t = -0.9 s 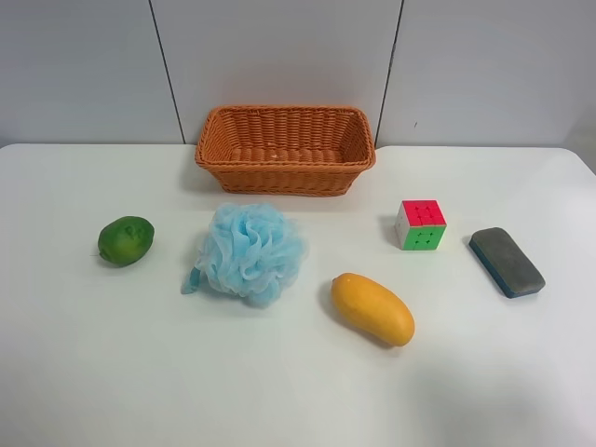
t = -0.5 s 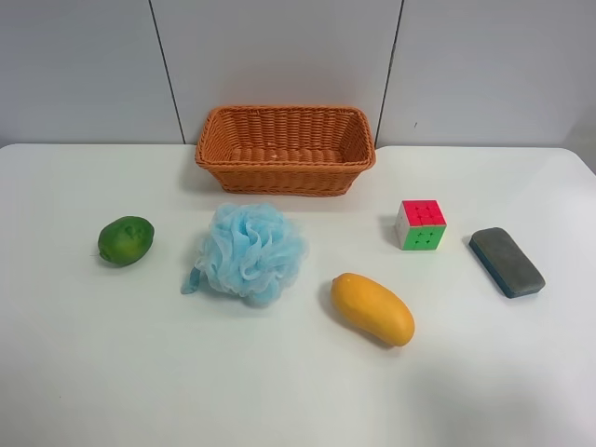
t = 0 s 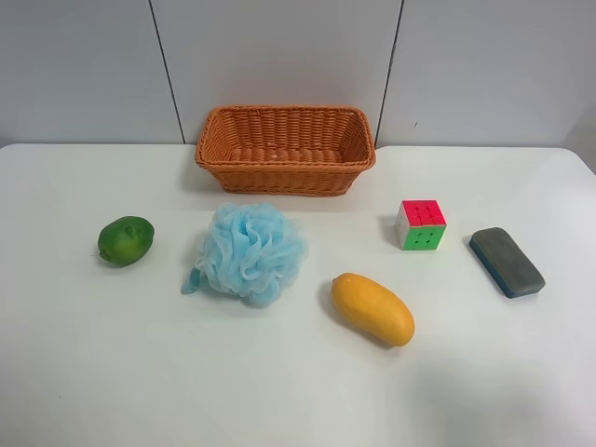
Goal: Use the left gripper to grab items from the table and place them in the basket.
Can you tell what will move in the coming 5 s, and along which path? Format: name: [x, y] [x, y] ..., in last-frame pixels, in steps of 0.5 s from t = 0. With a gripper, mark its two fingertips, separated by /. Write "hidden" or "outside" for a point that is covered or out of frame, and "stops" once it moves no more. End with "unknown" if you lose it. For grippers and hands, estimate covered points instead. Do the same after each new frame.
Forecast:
blue bath pouf: [249, 253] [249, 253] [249, 253] [249, 253] [249, 253] [254, 256] [261, 259] [244, 245] [224, 172] [234, 139] [258, 139]
black robot gripper: outside outside outside [92, 196]/[181, 206] [144, 214]/[225, 218] [191, 236]/[254, 234] [223, 253]/[261, 248] [219, 237]/[235, 234] [192, 163]/[211, 161] [203, 131]/[221, 130] [232, 135]/[248, 132]

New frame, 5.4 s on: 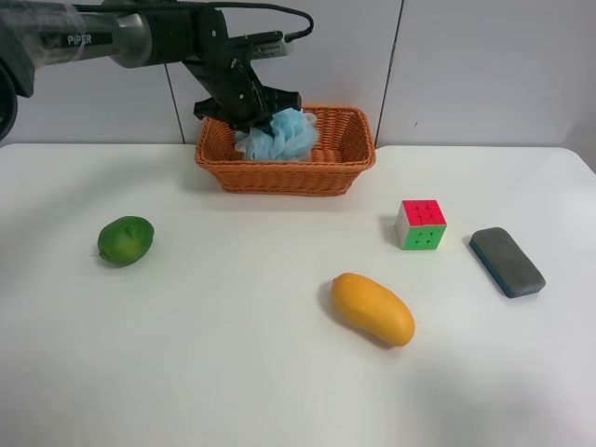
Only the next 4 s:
black robot gripper: [255, 137]/[270, 133] [223, 115]/[288, 109] [206, 88]/[277, 83] outside outside outside outside outside outside

